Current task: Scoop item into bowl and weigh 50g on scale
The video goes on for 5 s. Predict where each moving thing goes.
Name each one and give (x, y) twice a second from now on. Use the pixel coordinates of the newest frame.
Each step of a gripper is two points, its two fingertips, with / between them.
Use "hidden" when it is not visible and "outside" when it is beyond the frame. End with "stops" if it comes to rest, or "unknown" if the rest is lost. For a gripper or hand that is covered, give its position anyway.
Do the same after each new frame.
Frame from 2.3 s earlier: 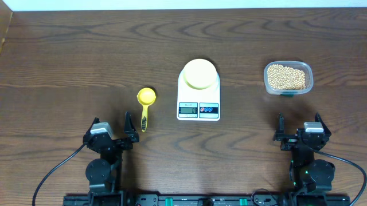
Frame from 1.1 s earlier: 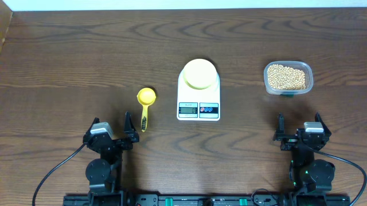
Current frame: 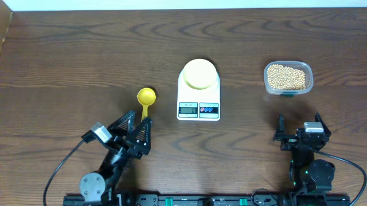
robot's left gripper: (133, 111)/(148, 119) (124, 110)/(150, 115) (113, 125)/(142, 118) (112, 121)/(140, 112) (119, 118)/(145, 108) (128, 116)/(152, 110) (132, 115)/(153, 111) (138, 117)/(157, 114) (143, 112)/(156, 110) (147, 113)/(154, 112) (150, 113)/(152, 113)

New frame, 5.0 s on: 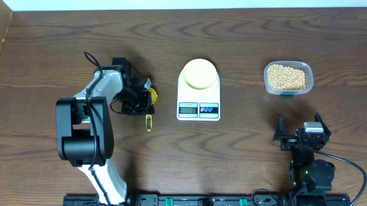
yellow measuring scoop: (149, 104) (150, 103) (153, 94) (151, 79) (149, 63) (164, 51) (182, 46) (195, 48) (208, 53) (215, 58) (215, 57)
robot's left gripper: (150, 113)/(152, 113) (154, 113)/(155, 113) (158, 102)/(158, 102) (161, 91)/(162, 91) (158, 72)/(158, 72) (173, 70)/(174, 70) (189, 55)/(190, 55) (204, 60)/(205, 60) (219, 69)/(220, 69) (225, 73)/(225, 73) (225, 73)/(225, 73)
robot's right gripper: (280, 114)/(314, 115) (280, 114)/(314, 115) (280, 114)/(314, 115) (279, 114)/(313, 114) (262, 123)/(280, 110) (268, 109)/(292, 101) (248, 103)/(257, 95) (227, 116)/(228, 109) (216, 106)/(218, 100) (212, 97)/(213, 95) (212, 97)/(212, 96)

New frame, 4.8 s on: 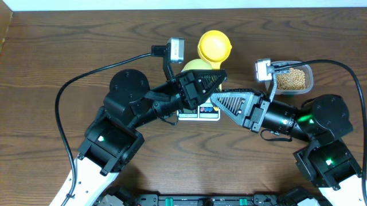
yellow measuring scoop: (215, 58) (215, 57) (219, 61) (225, 70) (216, 84) (212, 89) (208, 94) (207, 94) (208, 92) (210, 89) (217, 83)
robot's left gripper: (225, 73)/(225, 73) (223, 73)/(227, 73) (212, 76)/(231, 73) (183, 80)/(209, 73) (185, 82)/(213, 76) (191, 81)/(207, 78) (193, 82)/(206, 80) (197, 82)/(202, 81) (198, 82)/(200, 82) (199, 82)/(200, 81) (205, 75)/(206, 75)
robot's right gripper: (212, 96)/(213, 95) (212, 97)/(212, 97) (214, 94)/(214, 94) (222, 103)/(222, 103) (215, 119)/(215, 119) (219, 118)/(219, 118) (213, 124)/(213, 124) (213, 124)/(213, 124) (214, 122)/(214, 122) (207, 125)/(218, 118) (220, 120)/(238, 113)

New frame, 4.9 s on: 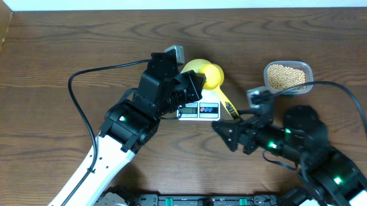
yellow measuring scoop: (216, 85) (222, 78) (223, 81) (222, 87) (221, 91) (221, 91) (221, 91) (219, 91) stops
robot's left gripper: (204, 77)/(205, 76) (211, 72)/(212, 72) (210, 83)/(211, 83) (211, 90)/(212, 90) (211, 91)/(211, 90) (210, 91)/(211, 91) (209, 90)/(210, 89) (207, 89)/(208, 88) (205, 87)/(206, 86) stops
robot's right gripper: (214, 123)/(233, 114) (237, 112)/(251, 111) (238, 110)/(247, 108) (231, 106)/(239, 104) (228, 103)/(235, 101) (230, 102)/(233, 101) (230, 102)/(233, 101) (229, 106)/(232, 105) (229, 106)/(232, 105) stops

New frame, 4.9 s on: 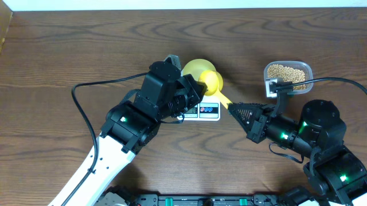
yellow measuring scoop: (217, 90) (227, 83) (255, 75) (288, 70) (300, 70) (301, 70) (299, 70) stops
robot's left gripper: (205, 87)/(206, 86) (196, 95)/(214, 82) (188, 104)/(210, 98) (169, 111)/(196, 110) (168, 112)/(196, 111) (175, 112)/(201, 114) (178, 110)/(205, 110) (177, 109)/(204, 109) (178, 109)/(204, 108) (177, 106)/(202, 105) (180, 109)/(205, 109)
robot's right gripper: (230, 107)/(230, 107) (237, 100)/(237, 100) (264, 89)/(264, 89) (294, 78)/(294, 78) (307, 76)/(307, 76) (303, 75)/(303, 75) stops

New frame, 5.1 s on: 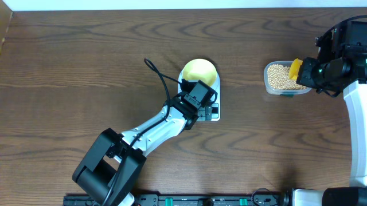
robot's left gripper: (179, 108)/(205, 108) (177, 109)/(202, 109) (177, 108)/(203, 108) (176, 108)/(201, 108) (176, 108)/(201, 108) (176, 108)/(201, 108) (176, 109)/(201, 109) (176, 109)/(201, 109) (176, 105)/(203, 105) (158, 106)/(187, 105) (158, 115)/(185, 118)

